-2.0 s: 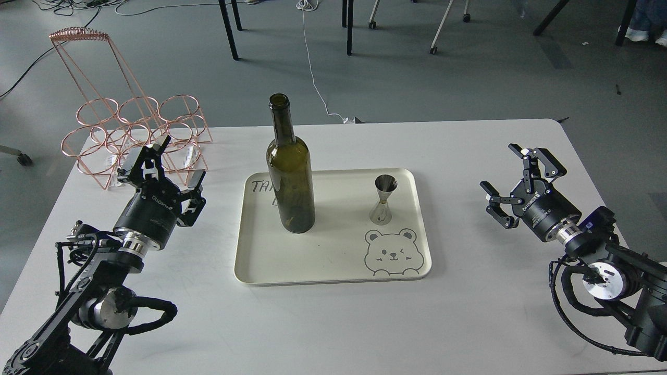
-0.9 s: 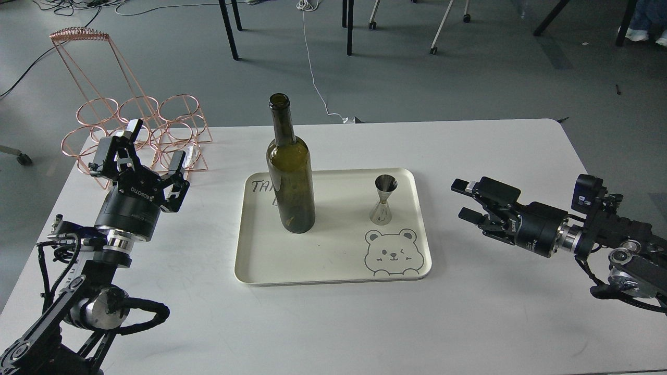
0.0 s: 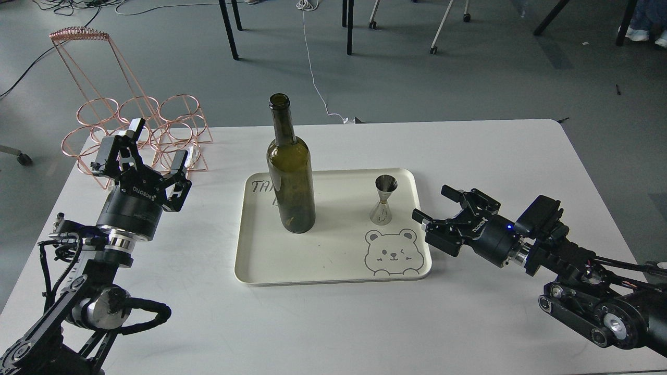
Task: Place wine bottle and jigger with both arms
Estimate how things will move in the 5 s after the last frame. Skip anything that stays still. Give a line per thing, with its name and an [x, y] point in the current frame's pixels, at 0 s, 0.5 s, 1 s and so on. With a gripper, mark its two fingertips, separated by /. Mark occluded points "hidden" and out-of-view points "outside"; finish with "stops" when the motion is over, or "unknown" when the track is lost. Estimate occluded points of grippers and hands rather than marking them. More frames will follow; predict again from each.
steel jigger: [384, 199] [384, 199] [384, 199] [384, 197] [386, 181] [402, 162] [503, 160] [527, 182] [514, 186] stops
robot's right gripper: [413, 215]/[439, 193] [385, 215]/[410, 195] [371, 203]/[388, 190] [377, 199]/[385, 193] [376, 194]/[381, 190] [399, 160]/[404, 157] [499, 161]/[505, 160] [520, 179]/[527, 178] [503, 186]/[514, 185] [492, 187]/[524, 182] [502, 192]/[535, 184]

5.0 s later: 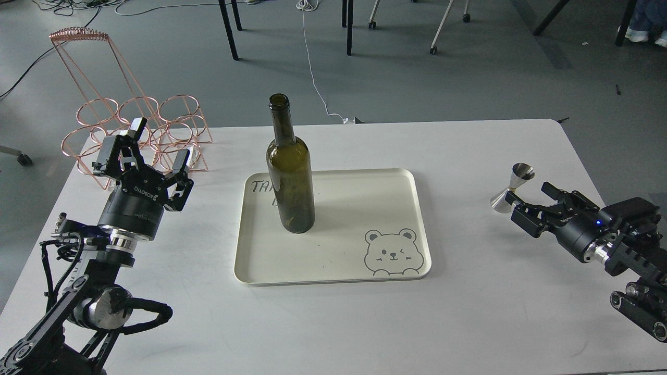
robot's left gripper: [144, 121]/[187, 150] [144, 121]/[187, 150] [143, 121]/[185, 149] [136, 119]/[178, 148] [133, 105]/[170, 136] [219, 139]/[201, 137] [259, 153]/[230, 124] [278, 141]/[248, 111] [299, 138]/[272, 110] [307, 141]/[284, 116] [308, 133]/[294, 118]
robot's right gripper: [506, 194]/[539, 186] [537, 191]/[566, 192] [550, 53]/[540, 92] [509, 62]/[475, 104] [479, 112]/[450, 151] [477, 113]/[449, 152] [473, 121]/[447, 159] stops

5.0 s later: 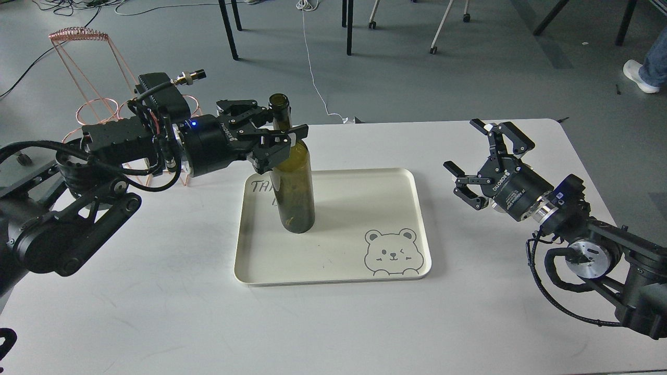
dark green wine bottle: [291, 172] [291, 171] [290, 121] [234, 94] [171, 78] [139, 71] [144, 73] [141, 77] [145, 81] [150, 91] [155, 97]
robot's left gripper: [308, 133]/[294, 118] [306, 128]/[300, 122] [304, 70]/[296, 64] [191, 6]/[182, 2] outside [130, 3]/outside [137, 6]/[126, 4] [135, 10]/[124, 7] [140, 18]/[129, 15] [147, 32]/[137, 29] [154, 40]/[144, 37]
robot's right gripper: [474, 122]/[449, 161] [471, 125]/[446, 164] [469, 128]/[445, 166] [466, 130]/[443, 168] stops

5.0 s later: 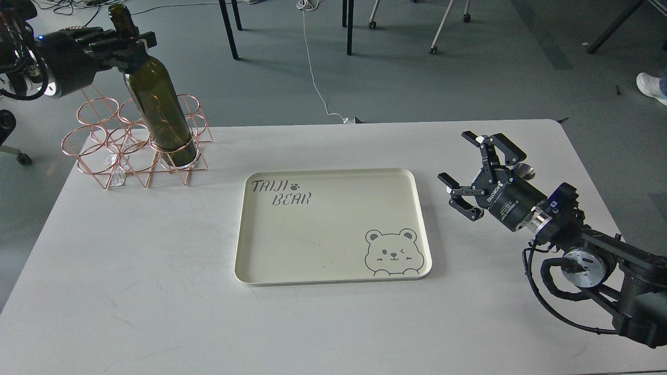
dark green wine bottle: [155, 97] [158, 103] [160, 110] [165, 119] stops
robot's left gripper: [154, 40]/[144, 37] [156, 49]/[146, 46] [158, 60]/[146, 57] [161, 69]/[149, 66] [152, 69]/[139, 67] [154, 70]/[134, 66] [158, 72]/[125, 65] [158, 73]/[128, 67] [163, 72]/[125, 64] [168, 44]/[130, 37] outside

